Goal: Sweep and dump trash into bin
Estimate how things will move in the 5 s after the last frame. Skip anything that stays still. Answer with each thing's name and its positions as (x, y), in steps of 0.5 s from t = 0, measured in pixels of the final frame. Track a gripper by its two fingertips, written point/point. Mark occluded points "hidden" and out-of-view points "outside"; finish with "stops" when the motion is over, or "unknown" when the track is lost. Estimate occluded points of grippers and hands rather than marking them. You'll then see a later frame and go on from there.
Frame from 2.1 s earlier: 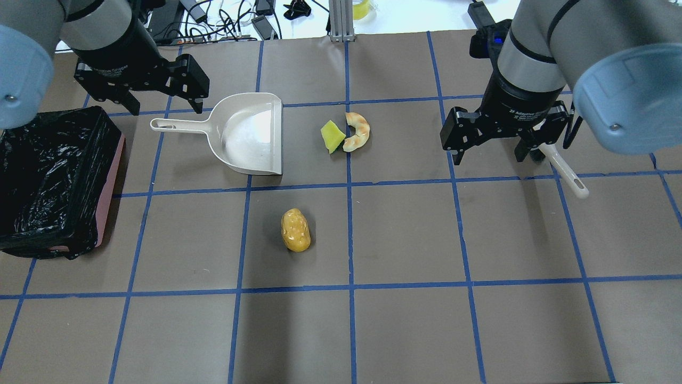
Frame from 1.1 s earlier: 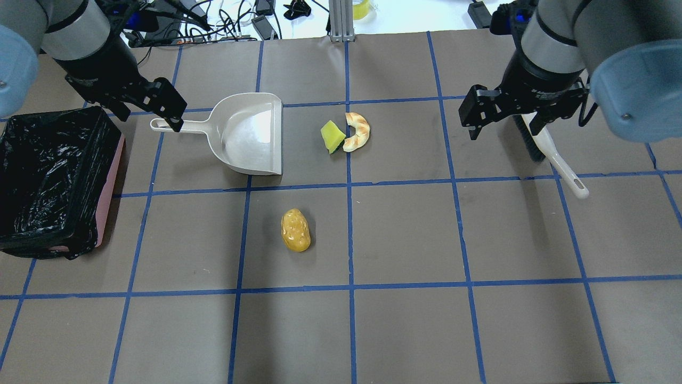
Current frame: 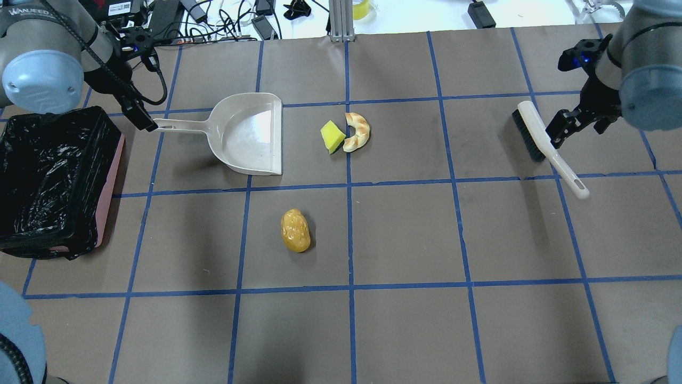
white dustpan: (232, 132) (232, 132) (232, 132) (232, 132) (232, 132) (232, 132) (240, 131) (243, 130) (246, 131) (249, 132) (252, 133)
white hand brush with black bristles: (547, 146) (547, 146) (547, 146) (545, 142) (544, 138) (531, 131) (485, 132) (435, 136) (402, 136) (369, 137) (336, 138)
yellow-green sponge piece: (332, 135) (332, 135) (332, 135) (332, 135) (332, 135) (332, 135) (332, 135) (332, 135) (324, 134) (317, 132) (309, 130)
robot's left gripper: (139, 102)/(154, 130) (162, 113)/(169, 141) (173, 108)/(176, 136) (182, 115)/(186, 145) (198, 123)/(201, 152) (211, 128)/(213, 151) (219, 137)/(219, 146) (221, 140)/(222, 143) stops
robot's right gripper: (556, 144)/(596, 131) (545, 169)/(582, 155) (550, 179)/(583, 168) (559, 182)/(572, 177) (559, 177)/(570, 174) (528, 166)/(539, 165) (459, 168)/(470, 168) (415, 175)/(427, 175) (392, 178)/(403, 178) (370, 177)/(381, 177) (337, 169)/(347, 170)

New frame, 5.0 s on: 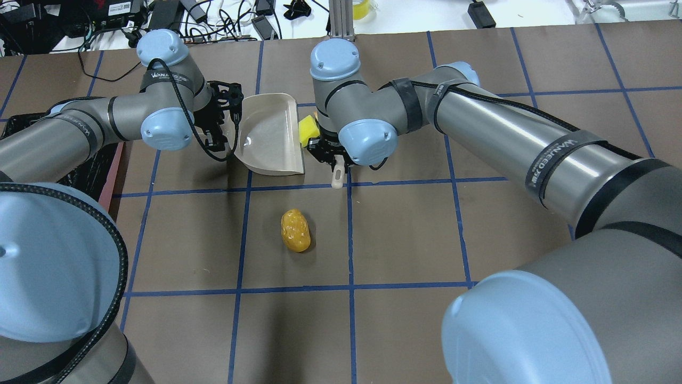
white dustpan: (252, 133) (252, 133) hidden hidden (248, 133) (229, 147) (218, 170) (218, 199) (220, 213) stops
white hand brush with black bristles: (336, 138) (299, 141) (280, 143) (289, 139) (326, 131) (338, 170) (339, 207) (325, 239) (304, 250) (278, 240) (255, 235)
yellow-green sponge piece: (309, 130) hidden hidden hidden (252, 110) (234, 125) (222, 147) (220, 176) (221, 190) (221, 195) hidden
curved bread piece: hidden hidden hidden hidden (268, 119) (249, 134) (237, 157) (235, 187) (234, 201) (234, 205) hidden
robot's left gripper: (226, 142)/(226, 145) (226, 142)/(226, 145) (225, 141)/(226, 144) (225, 139)/(225, 142) (223, 138)/(224, 141) (205, 150)/(205, 153) (187, 178)/(187, 181) (185, 208)/(185, 211) (191, 223)/(190, 227) stops
robot's right gripper: (337, 169)/(347, 170) (290, 171)/(300, 174) (256, 175)/(266, 178) (276, 169)/(287, 171) (328, 166)/(339, 166) (345, 201)/(357, 202) (329, 234)/(341, 236) (315, 263)/(327, 265) (291, 281)/(303, 284) (260, 270)/(271, 275) (232, 260)/(243, 266)

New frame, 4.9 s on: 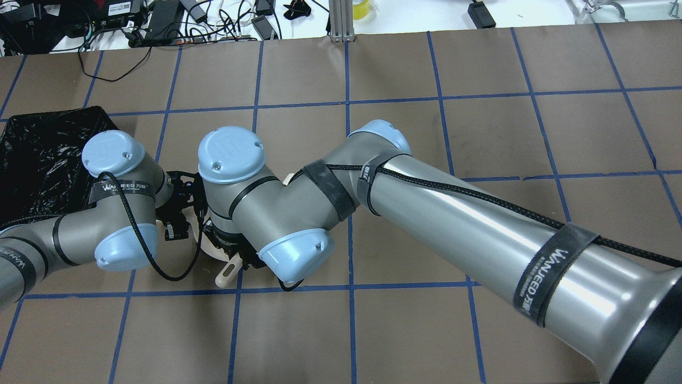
white dustpan: (221, 217) (221, 215) (220, 213) (217, 206) (214, 199) (200, 179) (128, 144) (27, 145) (12, 181) (2, 203) hidden
white hand brush with black bristles: (259, 231) (243, 245) (230, 256) (268, 236) (306, 216) (357, 169) (423, 129) (495, 112) (524, 120) (541, 126) (541, 129)
yellow-green sponge piece: hidden hidden hidden hidden (220, 172) (201, 157) (133, 124) (15, 130) hidden hidden hidden
curved bread piece: hidden hidden (241, 192) (239, 187) (237, 181) (220, 161) (154, 126) (38, 129) hidden hidden hidden
yellow-orange potato: hidden hidden hidden hidden (247, 203) (230, 183) (164, 141) (53, 138) hidden hidden hidden
robot's left gripper: (191, 223)/(191, 227) (191, 221)/(191, 225) (191, 221)/(191, 224) (191, 219)/(191, 222) (191, 211)/(192, 214) (175, 195)/(176, 199) (85, 163)/(86, 166) outside outside outside outside
robot's right gripper: (237, 260)/(248, 266) (218, 267)/(229, 274) (200, 281)/(212, 288) (227, 277)/(238, 284) (277, 255)/(289, 260) (351, 210)/(364, 212) (433, 162)/(446, 162) (506, 150)/(519, 150) (540, 159)/(552, 158) (545, 160)/(557, 159) (544, 163)/(556, 162)

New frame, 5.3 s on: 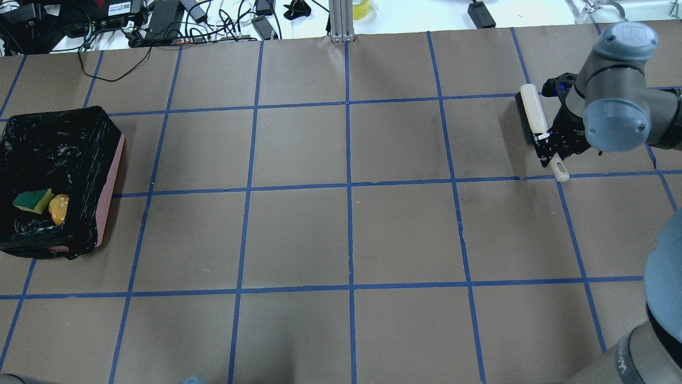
white dustpan: hidden (4, 173) (67, 136) (135, 104) (187, 107) (213, 112) (225, 119) (232, 125) (237, 131) (242, 138) (244, 140)
robot's left gripper: outside outside (11, 123)/(12, 127) (97, 118)/(98, 122) (162, 119)/(162, 122) (185, 121)/(185, 124) (199, 127)/(199, 130) (206, 133)/(206, 137) (211, 138)/(211, 141) (216, 143)/(216, 147) (218, 140)/(218, 159)
robot's right gripper: (544, 164)/(555, 163) (538, 163)/(563, 161) (538, 160)/(572, 158) (555, 149)/(602, 147) (553, 131)/(606, 136) (509, 127)/(567, 132) (472, 141)/(529, 144) (462, 148)/(519, 148) stops

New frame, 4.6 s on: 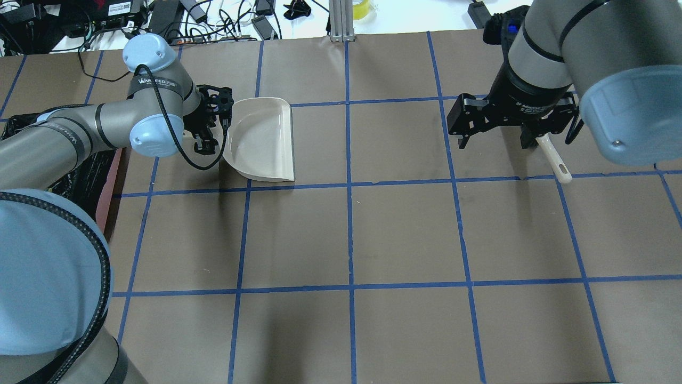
robot's left gripper: (217, 144)/(217, 148) (218, 139)/(218, 159) (216, 137)/(217, 158) (216, 136)/(217, 157) (214, 132)/(216, 157) (210, 124)/(214, 156) (205, 117)/(210, 150) (189, 114)/(205, 145) (168, 125)/(200, 147) (152, 137)/(196, 146) (146, 141)/(193, 144)

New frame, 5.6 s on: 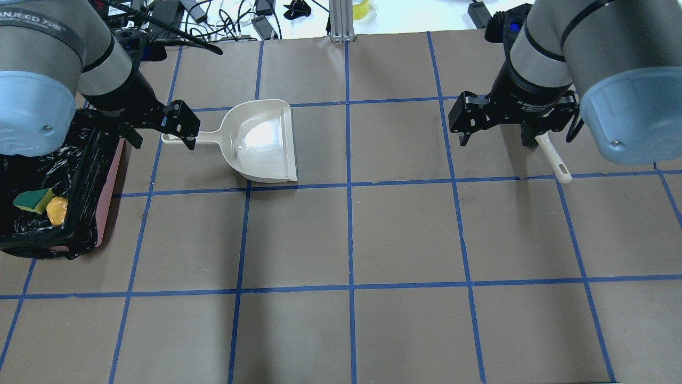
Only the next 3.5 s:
robot's right gripper: (464, 141)/(521, 141) (464, 140)/(521, 140) (469, 127)/(525, 128) stops

